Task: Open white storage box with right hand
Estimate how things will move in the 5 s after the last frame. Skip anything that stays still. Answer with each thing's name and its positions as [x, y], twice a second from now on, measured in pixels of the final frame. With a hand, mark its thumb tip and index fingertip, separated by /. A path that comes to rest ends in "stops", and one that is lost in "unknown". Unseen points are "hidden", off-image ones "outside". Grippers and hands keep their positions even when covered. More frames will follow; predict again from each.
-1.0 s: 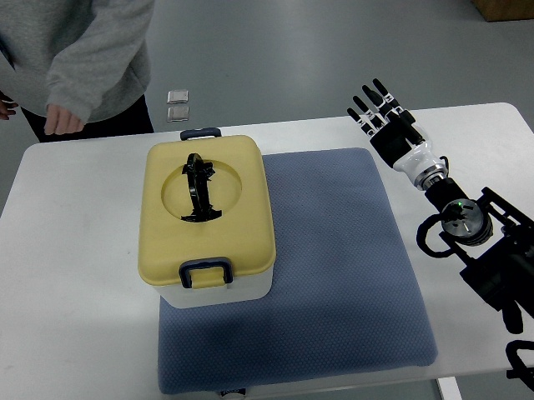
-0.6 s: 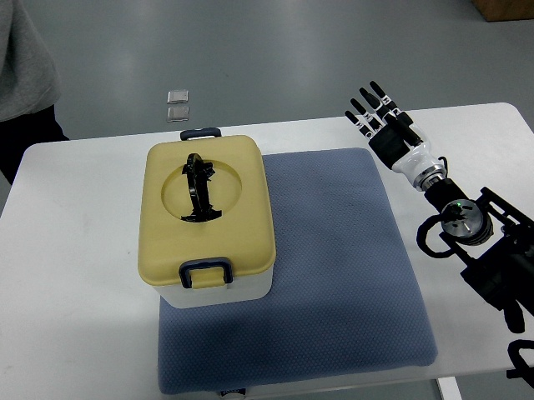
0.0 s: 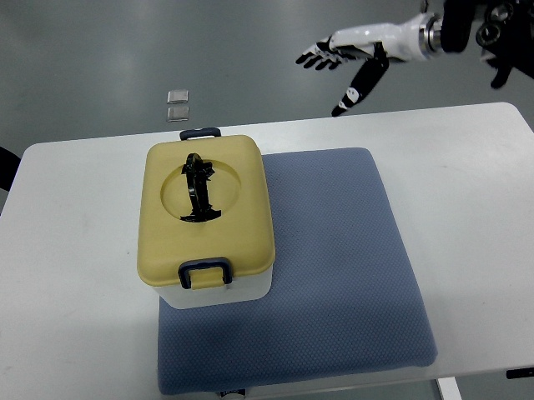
yellow lid with black handle: [206, 208] [206, 208] [206, 208] [206, 208] [206, 208] [206, 208] [206, 206] [198, 172] [261, 114] [415, 106] [411, 165]
five-fingered robot hand: [335, 114]/[297, 62] [225, 157]/[143, 112] [219, 168]/[137, 129] [225, 182]/[145, 146] [224, 189]/[147, 152] [210, 191]/[137, 164] [208, 188]/[161, 180] [212, 139]/[187, 144] [286, 68]/[261, 73] [420, 69]/[396, 72] [420, 141]/[398, 141]

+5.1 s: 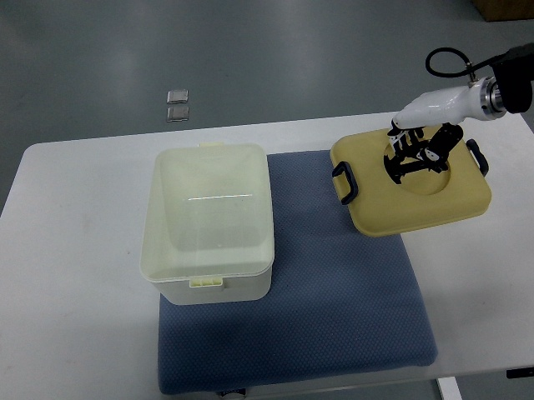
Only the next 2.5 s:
yellow lid with black handle: [411, 177] [369, 190] [351, 211] [338, 224] [338, 232] [340, 233]
five-fingered robot hand: [420, 156]/[398, 156] [394, 173]/[366, 173] [364, 187]/[342, 188] [346, 199]/[319, 200] [337, 166]/[304, 134] [332, 127]/[296, 62]

